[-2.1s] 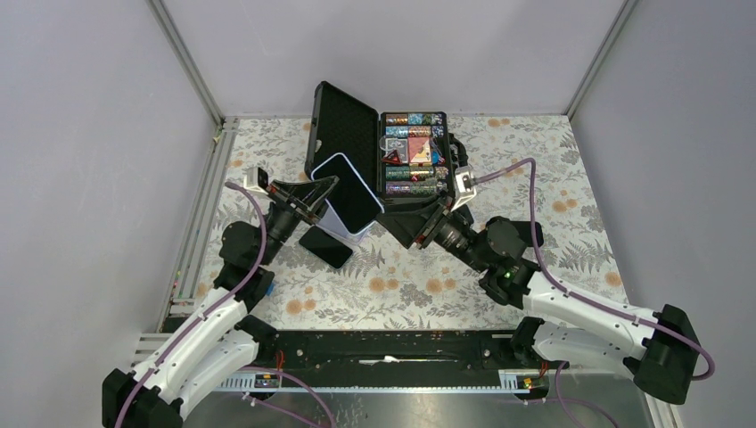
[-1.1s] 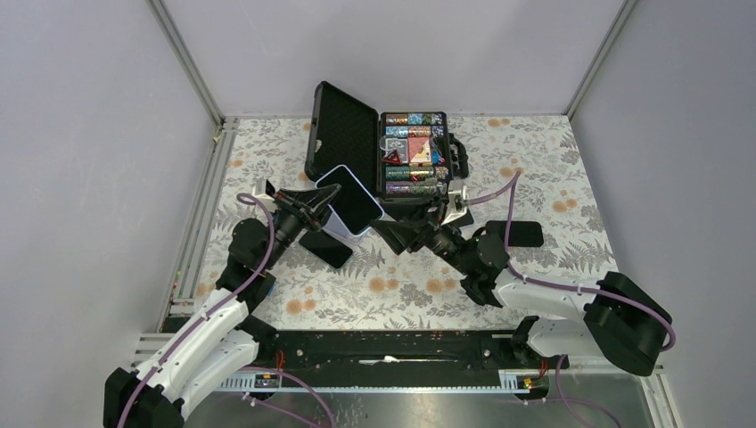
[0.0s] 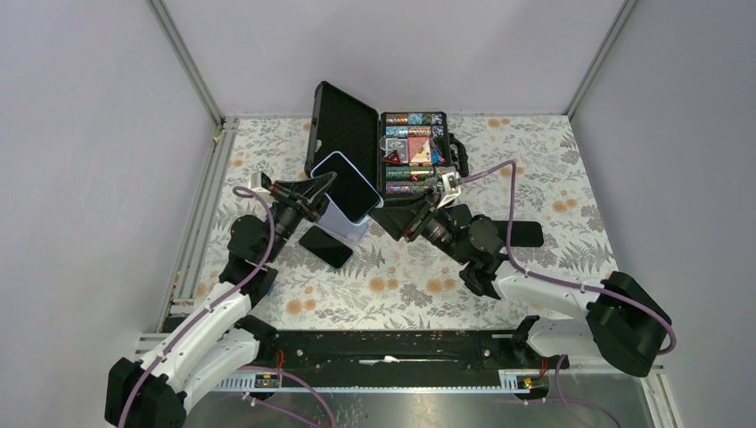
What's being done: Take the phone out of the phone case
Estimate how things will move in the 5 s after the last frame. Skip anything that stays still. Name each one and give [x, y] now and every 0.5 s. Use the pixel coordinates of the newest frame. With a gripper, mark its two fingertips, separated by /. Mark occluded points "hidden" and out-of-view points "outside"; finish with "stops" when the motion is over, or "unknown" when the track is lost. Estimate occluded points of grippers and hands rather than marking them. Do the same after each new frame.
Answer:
black phone: [347, 188] [348, 181] [355, 187] [358, 189] [367, 208] [378, 232] [388, 240] [398, 242] [399, 245] [395, 246] [386, 246]
light blue phone case: [347, 188] [348, 181] [355, 187] [358, 189] [367, 208] [378, 232] [388, 241] [400, 243] [404, 246] [411, 248] [409, 252]
robot's left gripper: [339, 175]/[337, 173] [342, 167]/[341, 165] [349, 171]/[347, 169] [351, 171]/[350, 170] [355, 188]/[355, 186] [342, 224]/[357, 221] [344, 229]/[371, 233] [383, 239]/[410, 262] [388, 240]/[414, 266] [393, 240]/[411, 256] [387, 239]/[395, 244]
robot's right gripper: [368, 209]/[374, 204] [367, 205]/[369, 203] [372, 214]/[372, 207] [369, 214]/[368, 211] [378, 227]/[378, 226] [391, 250]/[391, 250] [396, 262]/[397, 263] [407, 257]/[408, 258] [409, 263]/[410, 264] [415, 262]/[416, 263] [414, 267]/[415, 268]

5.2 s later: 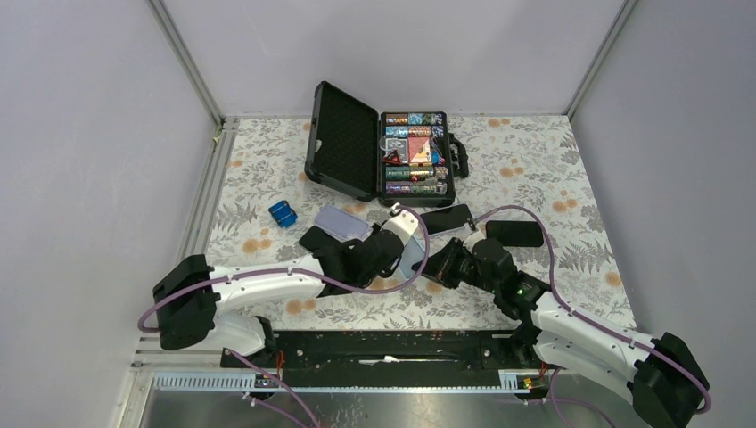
black phone: [384, 246] [375, 249] [370, 270] [369, 290] [362, 298] [360, 300] [358, 302] [354, 307] stops
light blue phone case: [409, 253] [412, 252] [425, 250] [434, 251] [427, 252] [409, 262] [393, 274] [391, 285] [376, 279] stops
robot's left gripper: [388, 242]/[391, 244] [382, 243]/[383, 244] [388, 264]/[388, 265] [398, 285]/[400, 289] [394, 275]/[410, 297] [359, 261]/[388, 272] [339, 251]/[368, 256] [327, 245]/[358, 247] [308, 236]/[340, 236] stops
robot's right gripper: [413, 267]/[414, 268] [412, 271]/[413, 272] [435, 265]/[436, 266] [442, 267]/[443, 268] [438, 273]/[439, 273] [416, 274]/[417, 274] [407, 298]/[408, 298] [411, 303]/[413, 303] [401, 294]/[403, 293] [390, 288]/[392, 288] [393, 291]/[408, 283]

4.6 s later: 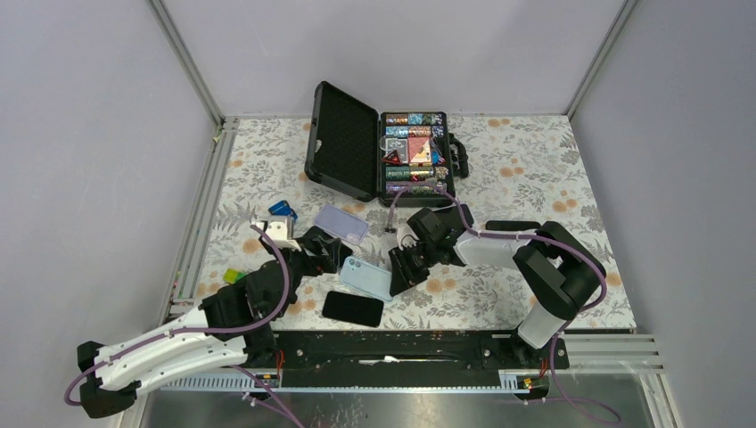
robot's left gripper: [305, 237]/[338, 238] [303, 235]/[337, 237] [314, 235]/[348, 238] [329, 239]/[363, 245] [322, 236]/[355, 240] [313, 235]/[346, 239] [314, 238]/[347, 242] [333, 242]/[364, 247] [344, 240]/[373, 243] [344, 238]/[372, 240] [342, 235]/[370, 237]
robot's right gripper: [391, 294]/[395, 292] [399, 273]/[418, 265] [439, 225]/[468, 234] [484, 215]/[508, 238] [488, 214]/[506, 238] [495, 223]/[507, 241] [496, 216]/[512, 232] [540, 208]/[543, 211] [545, 223]/[548, 225] [547, 222]/[561, 225] [549, 232]/[559, 230]

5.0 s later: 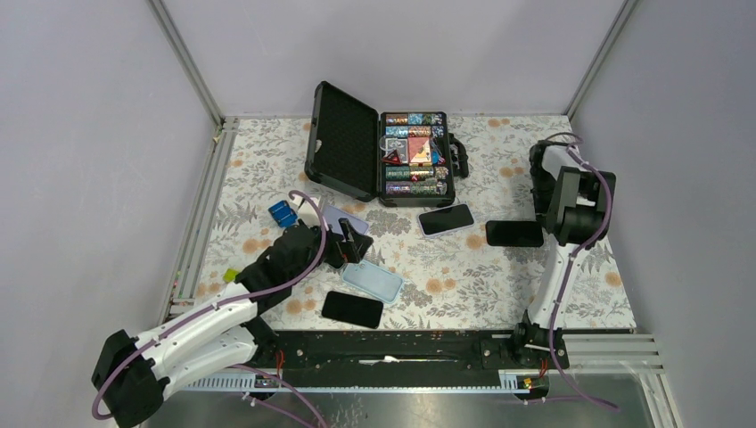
phone in black case: [514, 233] [510, 234] [502, 233] [502, 233] [502, 233] [502, 233] [503, 234] [505, 239] [505, 243] [498, 244] [486, 243]
robot's left gripper: [342, 236]/[370, 238] [340, 237]/[368, 239] [341, 237]/[369, 240] [411, 212]/[434, 231] [471, 209]/[484, 231] [480, 213]/[500, 228] [480, 218]/[501, 233] [481, 231]/[503, 253] [478, 233]/[498, 256] [477, 238]/[492, 255] [459, 245]/[477, 255]
robot's right gripper: [551, 233]/[561, 231] [542, 230]/[551, 227] [524, 217]/[532, 216] [508, 198]/[522, 202] [523, 184]/[538, 195] [535, 175]/[549, 188] [539, 176]/[552, 189] [539, 176]/[554, 190] [541, 176]/[555, 190] [541, 181]/[555, 196] [519, 217]/[535, 239]

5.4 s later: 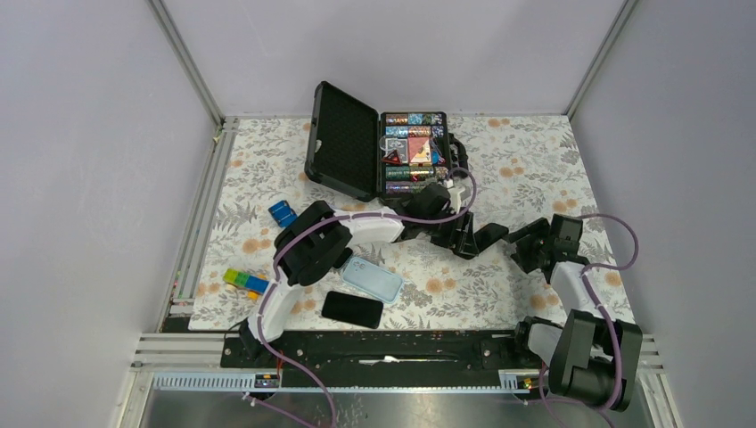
phone in black case: [483, 240] [482, 239] [481, 233] [475, 217] [458, 203] [432, 215] [424, 217] [422, 218] [421, 218] [413, 191] [396, 154]
robot's left gripper: [458, 247]/[476, 251] [459, 247]/[476, 250] [457, 246]/[474, 250] [453, 218]/[474, 233] [421, 190]/[441, 207] [410, 196]/[423, 218] [429, 212]/[430, 214] [425, 206]/[427, 210] [426, 203]/[426, 204] [410, 175]/[411, 175] [389, 141]/[389, 140]
robot's right gripper: [503, 236]/[511, 254] [500, 222]/[507, 239] [494, 227]/[494, 228] [500, 193]/[500, 195] [468, 179]/[468, 180] [435, 191]/[435, 191] [427, 189]/[427, 188] [423, 190]/[423, 189] [421, 188]/[421, 187] [425, 179]/[424, 173] [411, 193]/[411, 187]

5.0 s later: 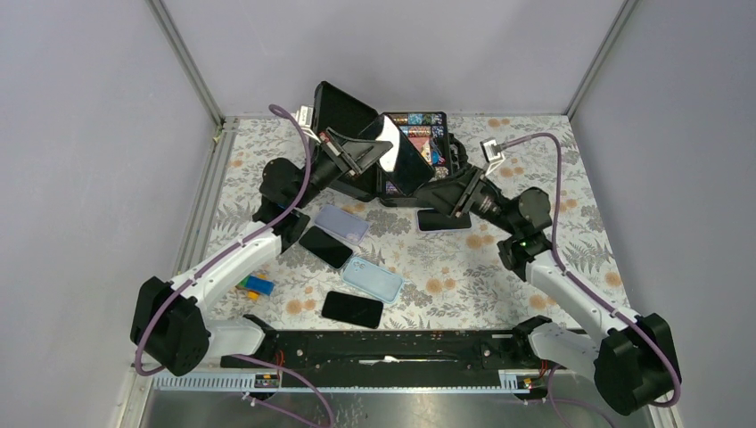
robot's left gripper: [390, 142]/[390, 141] [384, 138]/[384, 137] [382, 138]/[382, 137] [387, 141]/[387, 139] [387, 142]/[387, 140] [390, 145]/[390, 143] [394, 147]/[394, 145] [396, 151]/[396, 149] [399, 152]/[398, 150] [398, 153]/[397, 151] [372, 146]/[372, 145]
robot's right gripper: [414, 191]/[415, 186] [405, 188]/[405, 183] [405, 185]/[406, 182] [405, 191]/[406, 190] [410, 202]/[414, 187] [407, 186]/[409, 180] [409, 191]/[412, 185] [408, 199]/[412, 191] [410, 192]/[412, 189] [411, 199]/[423, 188] [409, 214]/[420, 199]

